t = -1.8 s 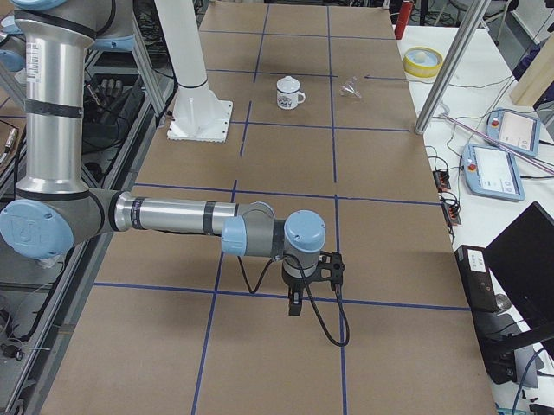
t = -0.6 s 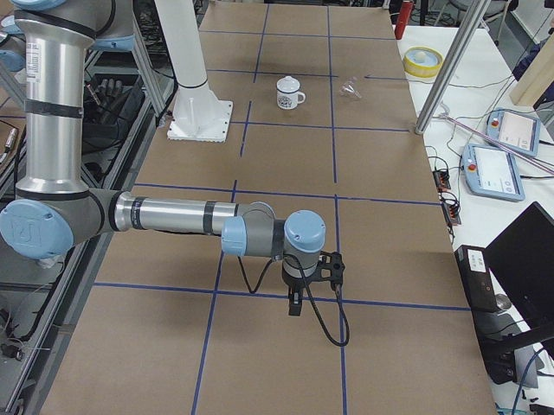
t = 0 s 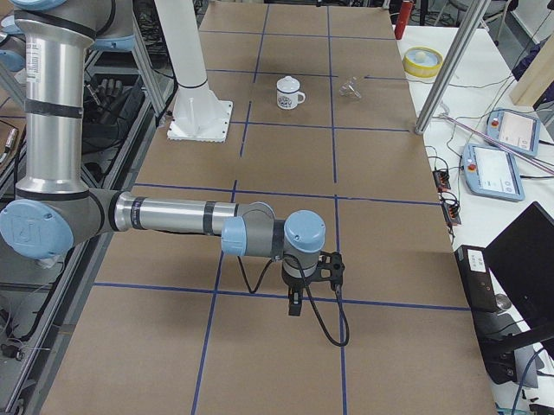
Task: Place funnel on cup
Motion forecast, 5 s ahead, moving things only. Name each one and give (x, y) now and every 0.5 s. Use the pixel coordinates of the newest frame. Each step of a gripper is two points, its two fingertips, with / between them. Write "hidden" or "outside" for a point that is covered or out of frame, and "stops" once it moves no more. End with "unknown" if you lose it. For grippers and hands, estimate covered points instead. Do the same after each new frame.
white cup lid: (288, 83) (288, 83) (288, 83) (288, 83) (288, 83) (288, 83) (288, 83) (288, 83) (289, 81) (298, 65) (297, 62)
robot's left gripper: (312, 5)/(316, 11) (312, 34)/(321, 39) (298, 59)/(309, 67) (284, 74)/(295, 82) (281, 78)/(291, 85) (283, 78)/(292, 85) (284, 79)/(292, 85) (283, 80)/(291, 85) (284, 81)/(289, 85) (295, 64)/(300, 66) (293, 57)/(298, 59)

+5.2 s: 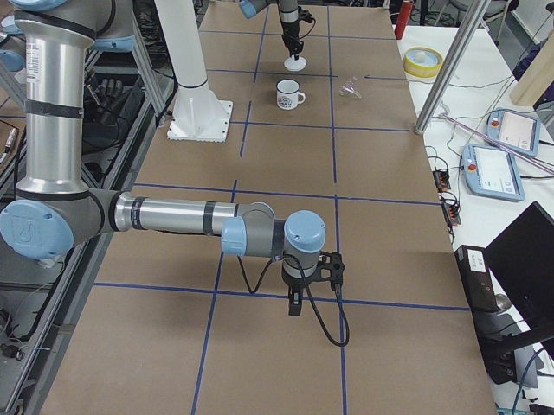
white cup lid: (295, 63) (289, 69) (283, 75) (279, 80) stops
robot's left gripper: (291, 61)/(295, 63) (282, 72)/(286, 75) (277, 77)/(281, 80) (276, 71)/(285, 79) (299, 63)/(310, 67) (323, 68)/(338, 64) (342, 71)/(356, 62) (346, 75)/(361, 65) (345, 81)/(359, 71) (348, 83)/(360, 75) (351, 84)/(359, 79)

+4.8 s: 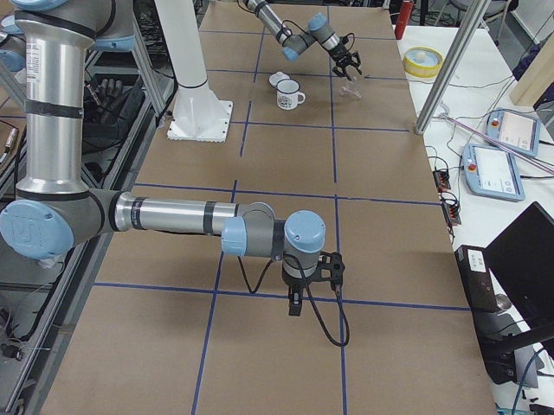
clear funnel: (350, 88) (351, 85) (350, 78) (324, 71) (298, 64) (289, 67) (286, 74) (285, 78) (286, 81) stops
robot's left gripper: (350, 84)/(359, 77) (354, 82)/(356, 81) (357, 73)/(357, 72) (336, 63)/(337, 63) (309, 65)/(310, 65) (291, 74)/(292, 74) (295, 79)/(295, 79) (295, 85)/(296, 85) (295, 87)/(295, 88) stops

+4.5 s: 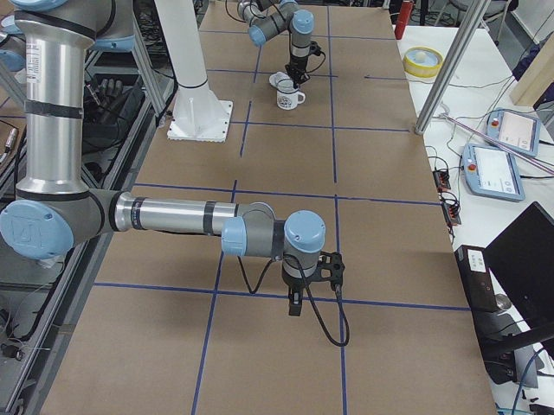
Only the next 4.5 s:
robot's left gripper: (294, 90)/(294, 91) (295, 91)/(295, 92) (296, 91)/(296, 92) (293, 86)/(300, 91) (314, 48)/(322, 58) (325, 11)/(328, 21) outside outside stops

